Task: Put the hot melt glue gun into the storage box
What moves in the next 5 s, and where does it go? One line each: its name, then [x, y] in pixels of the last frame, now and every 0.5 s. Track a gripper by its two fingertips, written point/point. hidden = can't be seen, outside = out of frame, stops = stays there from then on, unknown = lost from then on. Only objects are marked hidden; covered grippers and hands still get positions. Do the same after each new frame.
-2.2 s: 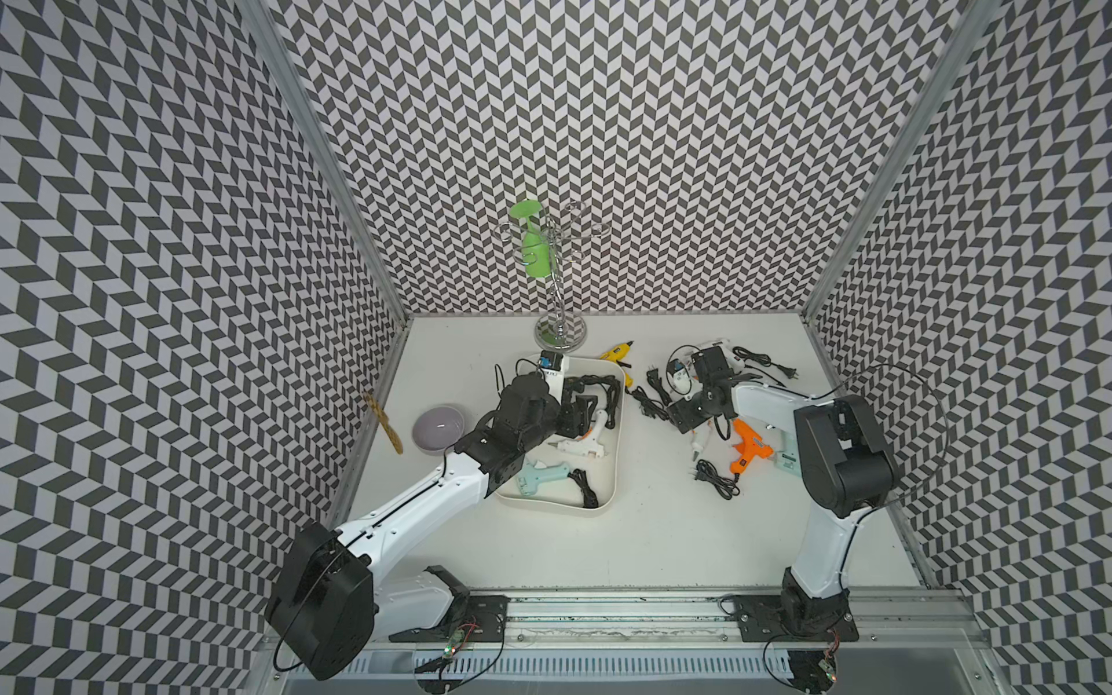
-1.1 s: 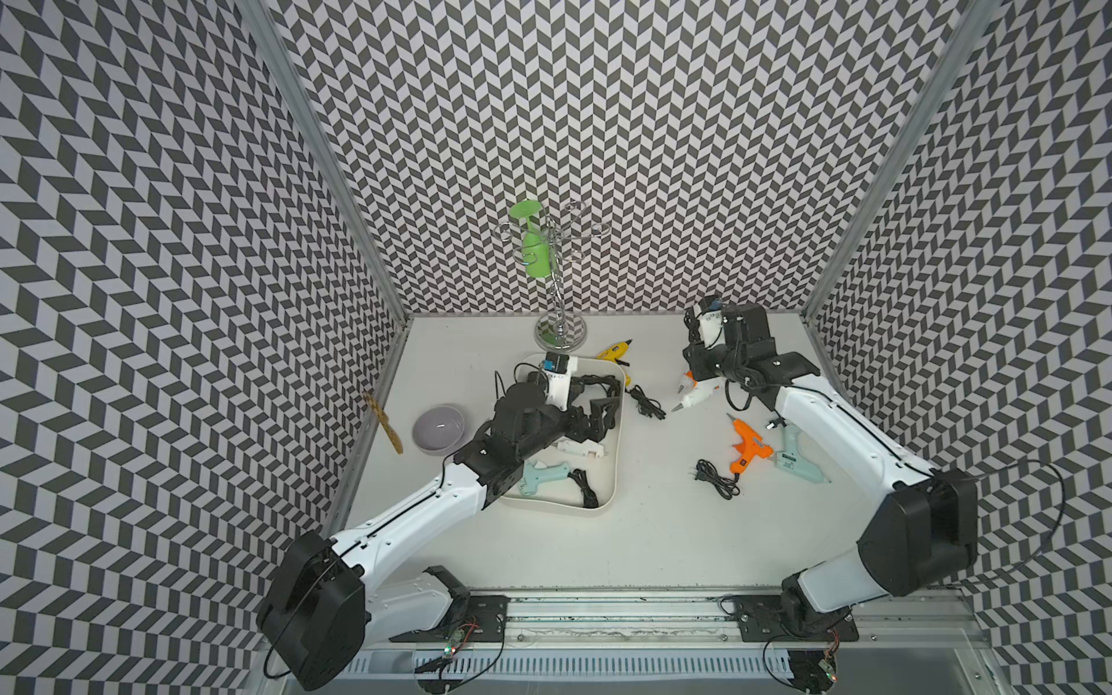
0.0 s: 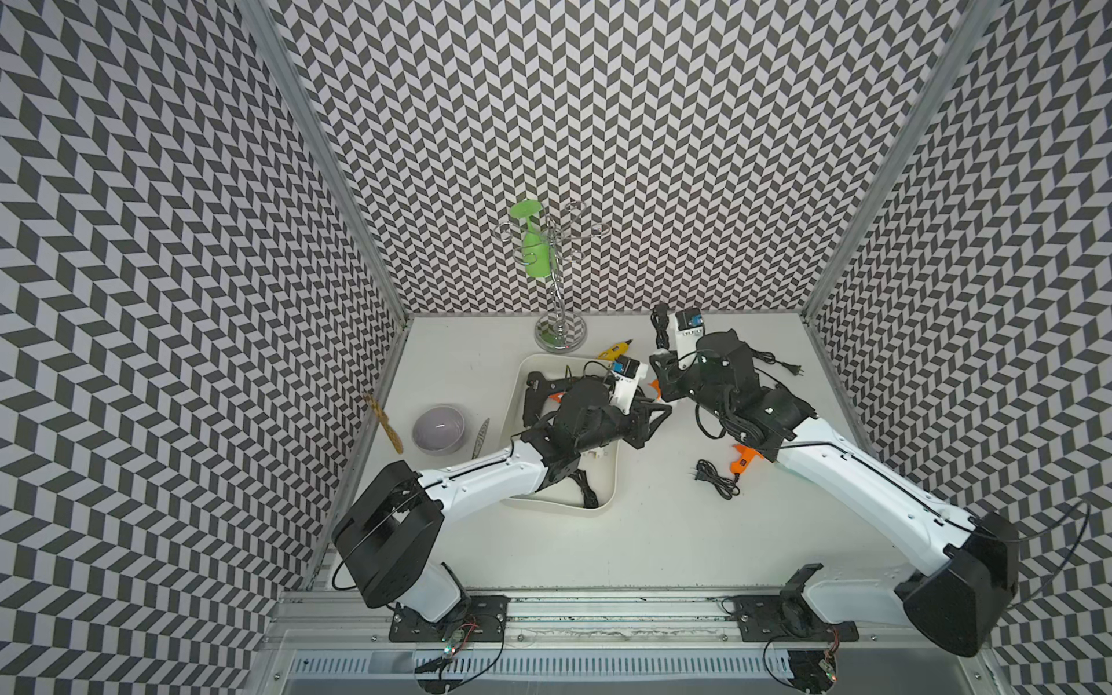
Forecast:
white glue gun with bundled cord: [655, 391] [634, 370] [597, 386] [579, 393] [581, 390] [586, 380] [566, 386] [567, 386] [575, 385] [578, 395] [592, 400]
robot's left gripper: [660, 403]/[670, 408] [634, 395]/[642, 399] [576, 404]/[583, 405] [580, 417]/[586, 416] [585, 418]/[591, 415] [588, 394]/[595, 393] [572, 417]/[578, 414] [584, 408]/[588, 403] [601, 394]/[606, 381] [604, 401]/[613, 383] [614, 340]/[640, 337]
robot's right gripper: [651, 359]/[665, 356] [638, 352]/[683, 339] [659, 344]/[706, 334] [657, 376]/[701, 366] [654, 384]/[697, 374] [653, 386]/[696, 376] [653, 388]/[695, 377] [656, 392]/[700, 380] [662, 391]/[705, 379] [665, 389]/[709, 378] [693, 380]/[736, 381]

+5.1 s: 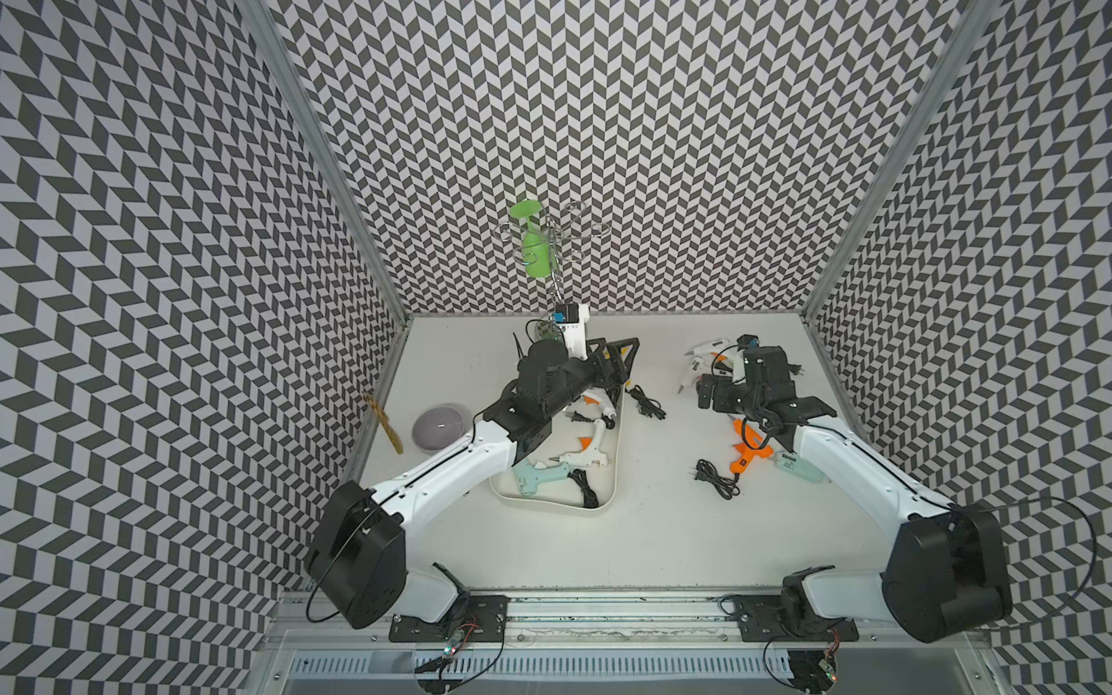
orange glue gun: [749, 445] [749, 445] [743, 442] [736, 438] [715, 418] [691, 394] [660, 386] [626, 402] [619, 403] [607, 398] [580, 396]
robot's left gripper: [604, 340]/[635, 340] [555, 366]/[599, 372] [542, 368]/[585, 372] [541, 369]/[584, 371] [542, 368]/[583, 369] [563, 361]/[598, 371] [606, 359]/[632, 390] [609, 360]/[629, 385] [612, 373]/[621, 384] [597, 362]/[607, 373] [556, 363]/[569, 366]
robot's right gripper: [699, 385]/[742, 390] [713, 428]/[753, 444] [721, 457]/[756, 472] [728, 452]/[744, 460] [724, 451]/[734, 455] [698, 392]/[705, 394] [654, 398]/[657, 400] [631, 414]/[634, 415] [625, 419]/[628, 420] [681, 361]/[705, 366] [677, 367]/[705, 378]

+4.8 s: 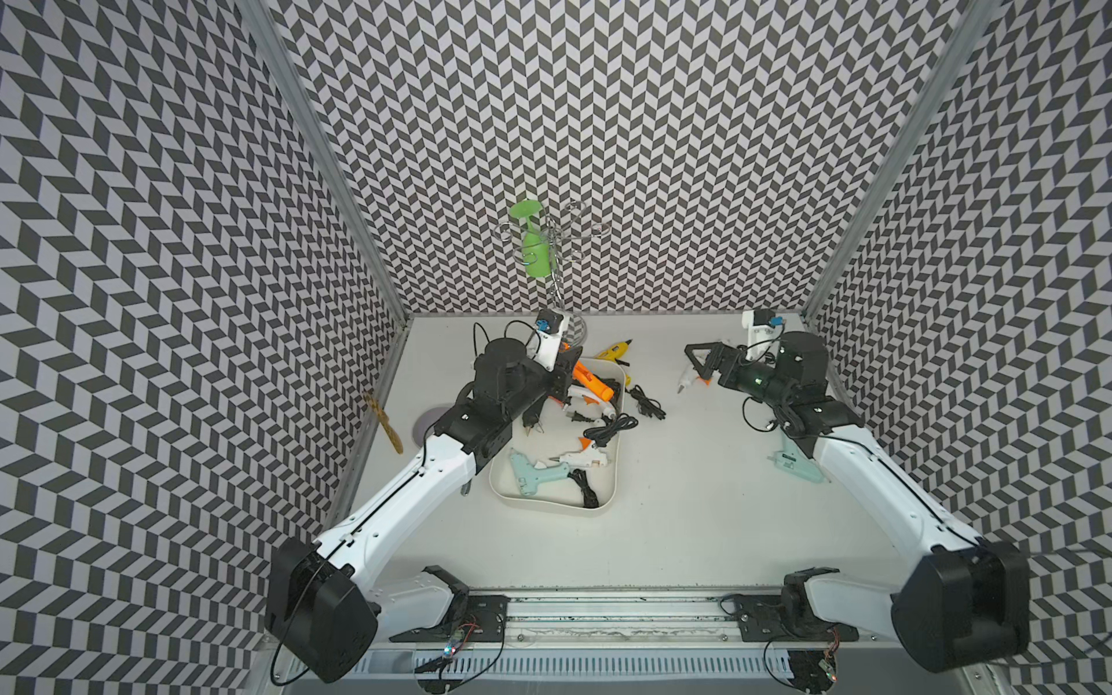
orange glue gun: [587, 379] [569, 421] [551, 461] [541, 485] stops
robot's left gripper: [568, 343]/[581, 349] [540, 396]/[552, 396] [530, 447]/[543, 446] [518, 472]/[532, 471] [499, 461]/[543, 461] [557, 411]/[592, 419] [614, 454]/[627, 465] [603, 490]/[615, 497] [604, 485]/[617, 491] [601, 425]/[616, 434] [579, 392]/[596, 399]
robot's right gripper: [686, 348]/[713, 358] [674, 381]/[700, 391] [671, 394]/[697, 402] [672, 393]/[699, 400] [677, 382]/[709, 388] [694, 370]/[731, 379] [707, 373]/[744, 387] [706, 366]/[743, 379] [707, 349]/[746, 357] [705, 358]/[738, 362] [703, 376]/[729, 381]

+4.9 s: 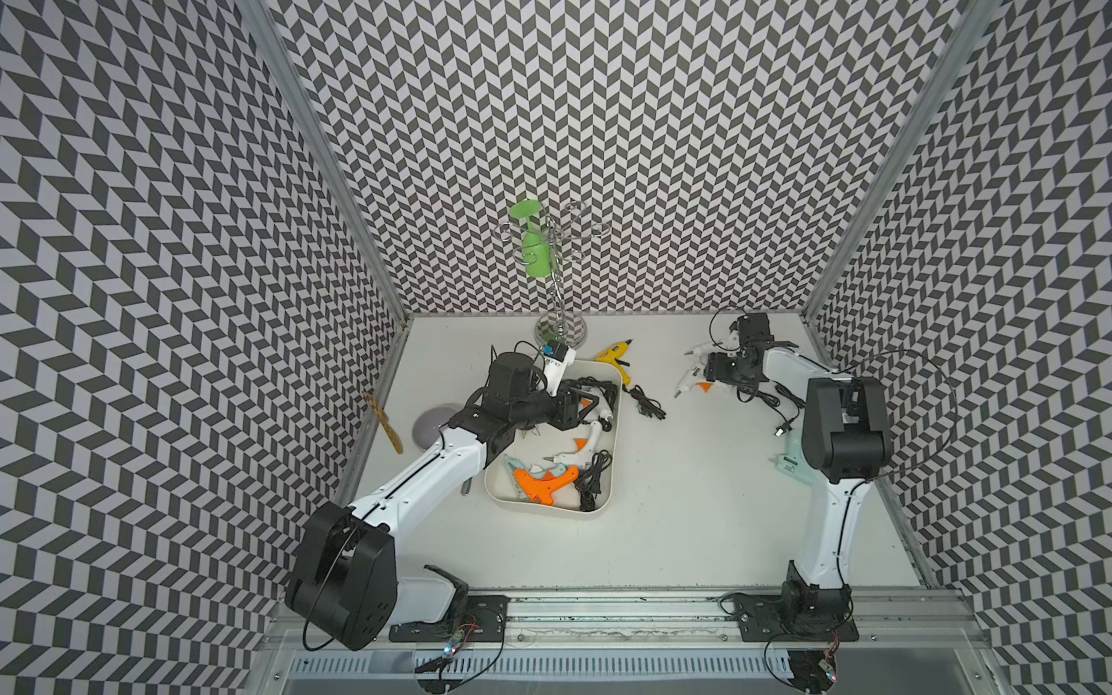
small white glue gun: [693, 379] [687, 404] [685, 412] stops
white glue gun with orange trigger: [712, 354] [708, 357] [707, 358] [707, 358] [707, 358] [702, 357] [688, 368] [681, 375] [681, 372] [681, 365] [680, 361]
robot's left gripper: [582, 394]/[598, 401] [568, 385]/[585, 392] [537, 395]/[555, 396] [535, 397]/[553, 397] [514, 395]/[533, 393] [507, 414]/[521, 411] [523, 430]/[524, 430] [541, 422]/[543, 421] [524, 396]/[543, 392] [509, 399]/[529, 396] [500, 400]/[520, 396]
robot's right gripper: [705, 373]/[732, 378] [696, 384]/[728, 391] [711, 403]/[744, 407] [707, 359]/[737, 358] [720, 377]/[744, 373] [718, 373]/[731, 371] [715, 354]/[727, 353] [719, 329]/[731, 329] [693, 374]/[714, 365] [695, 388]/[715, 379] [693, 384]/[704, 379]

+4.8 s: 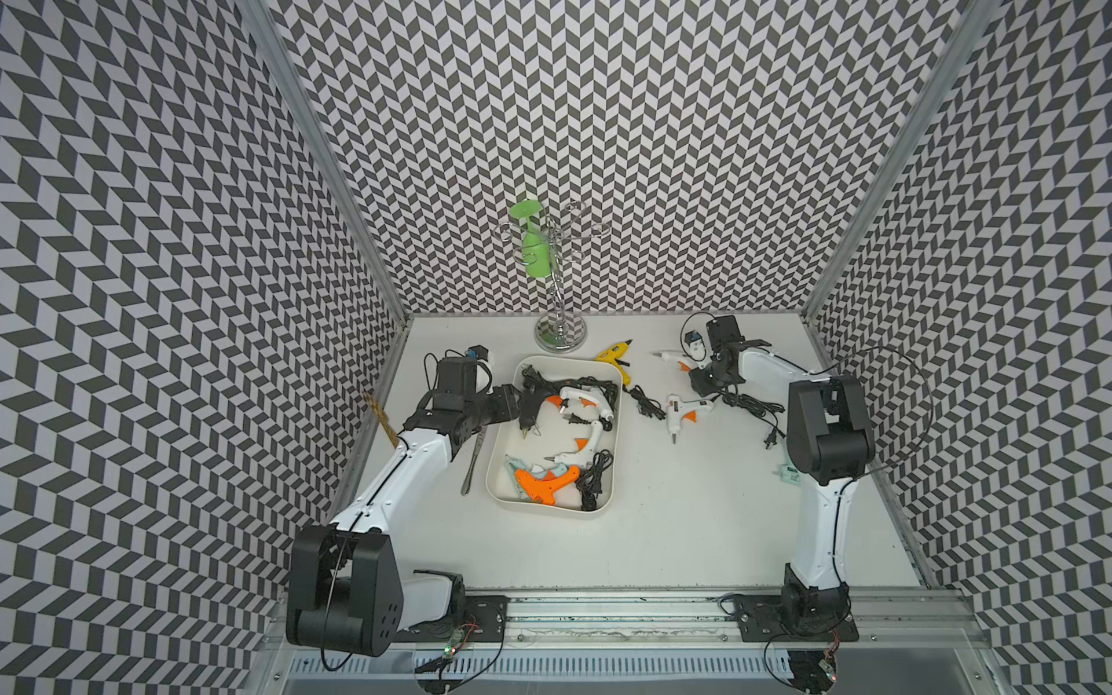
orange glue gun: [546, 485] [546, 485] [546, 485] [546, 485] [546, 485] [546, 485] [556, 486] [570, 488] stops
white glue gun with orange trigger: [681, 361] [678, 361] [674, 361] [692, 318] [688, 282] [636, 279] [589, 306] [563, 361] [564, 394] [561, 404] [559, 403]
robot's left gripper: [502, 400]/[523, 396] [500, 401]/[520, 396] [501, 407]/[518, 403] [510, 431]/[518, 428] [522, 435]/[536, 431] [498, 410]/[518, 406] [512, 439]/[523, 436] [514, 434]/[527, 429] [484, 404]/[501, 398] stops
robot's right gripper: [694, 387]/[708, 381] [683, 379]/[702, 372] [686, 375]/[695, 371] [696, 334]/[707, 330] [696, 298]/[709, 294] [645, 294]/[657, 287] [583, 318]/[591, 309] [574, 383]/[582, 376] [568, 419]/[577, 411] [573, 420]/[584, 415] [565, 418]/[594, 406]

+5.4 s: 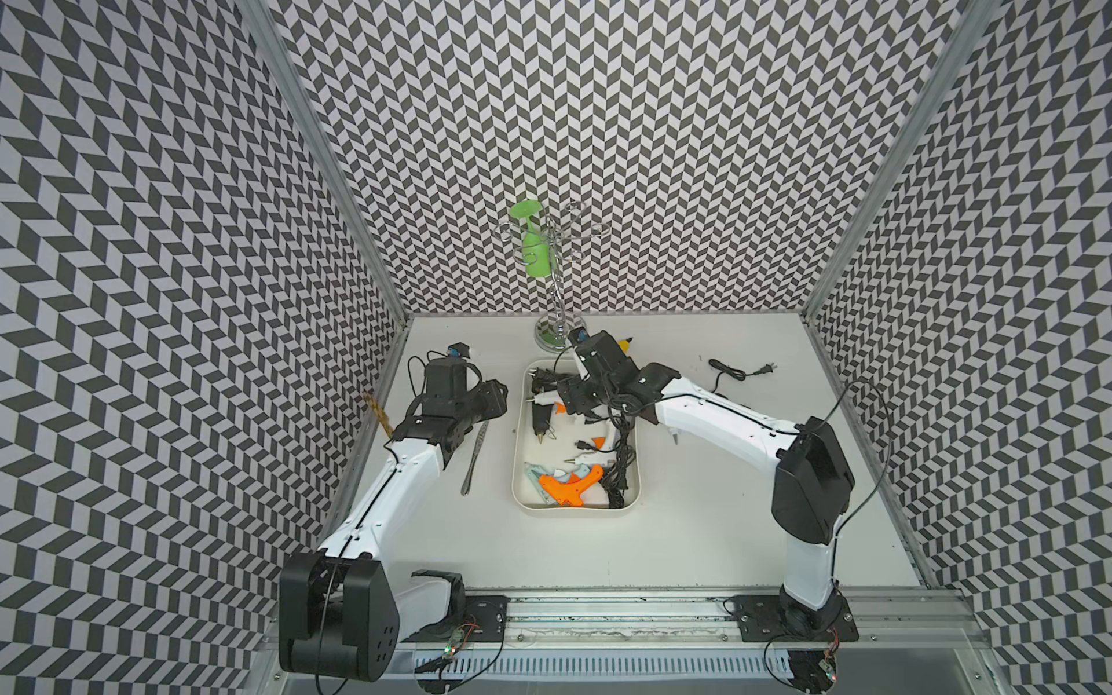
orange glue gun: [570, 488] [570, 488] [570, 488] [570, 488] [570, 488] [570, 488] [570, 488] [570, 488] [570, 488] [577, 489] [594, 492]
mint green glue gun: hidden [794, 466] [794, 466] [795, 466] [797, 466] [784, 463] [772, 446] [784, 363] [741, 360] [685, 359] [642, 391]
robot's left gripper: [487, 394]/[506, 389] [501, 389]/[520, 385] [525, 377]/[545, 377] [536, 380]/[555, 381] [539, 381]/[558, 383] [539, 381]/[558, 384] [539, 380]/[558, 382] [534, 383]/[554, 383] [512, 407]/[532, 405] [528, 425]/[537, 423] [526, 422]/[543, 414]
robot's right gripper: [561, 391]/[594, 377] [607, 400]/[623, 395] [718, 382]/[744, 389] [765, 414]/[797, 425] [764, 442]/[796, 450] [763, 436]/[780, 440] [750, 414]/[765, 417] [767, 331]/[785, 333] [714, 330]/[730, 329] [639, 322]/[654, 318] [605, 355]/[619, 350]

